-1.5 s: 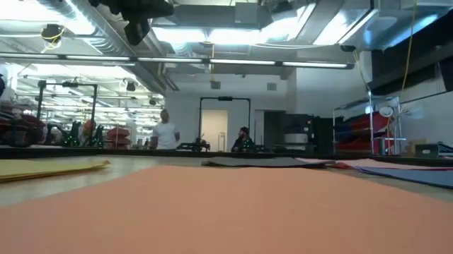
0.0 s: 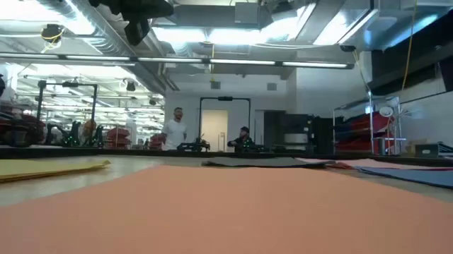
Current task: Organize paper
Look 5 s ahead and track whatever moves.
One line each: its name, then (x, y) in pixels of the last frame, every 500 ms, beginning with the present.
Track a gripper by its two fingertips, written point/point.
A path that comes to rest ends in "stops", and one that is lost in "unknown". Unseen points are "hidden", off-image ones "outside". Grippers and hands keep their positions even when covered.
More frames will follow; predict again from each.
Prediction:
left gripper: (133, 44)/(173, 11) (133, 44)/(173, 10) (133, 44)/(174, 10) (133, 44)/(174, 10) (133, 44)/(173, 11) (133, 44)/(173, 11) (133, 44)/(173, 11) (133, 44)/(173, 10) (136, 44)/(175, 8) (144, 42)/(179, 5) (136, 50)/(172, 13)

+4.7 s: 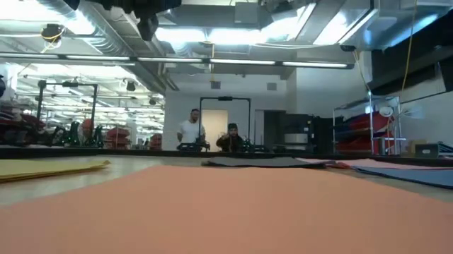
left gripper: (147, 41)/(181, 4) (129, 57)/(165, 20) (108, 88)/(146, 55) (97, 98)/(136, 69) (89, 102)/(129, 75) (86, 98)/(127, 73) (83, 101)/(127, 75) stops
right gripper: outside (311, 86)/(343, 97) (331, 102)/(366, 120) (338, 107)/(376, 126) (341, 109)/(380, 126) (342, 114)/(386, 127) (344, 118)/(390, 128) (345, 119)/(391, 130) (345, 120)/(391, 130) (343, 119)/(391, 129) (342, 117)/(391, 127)

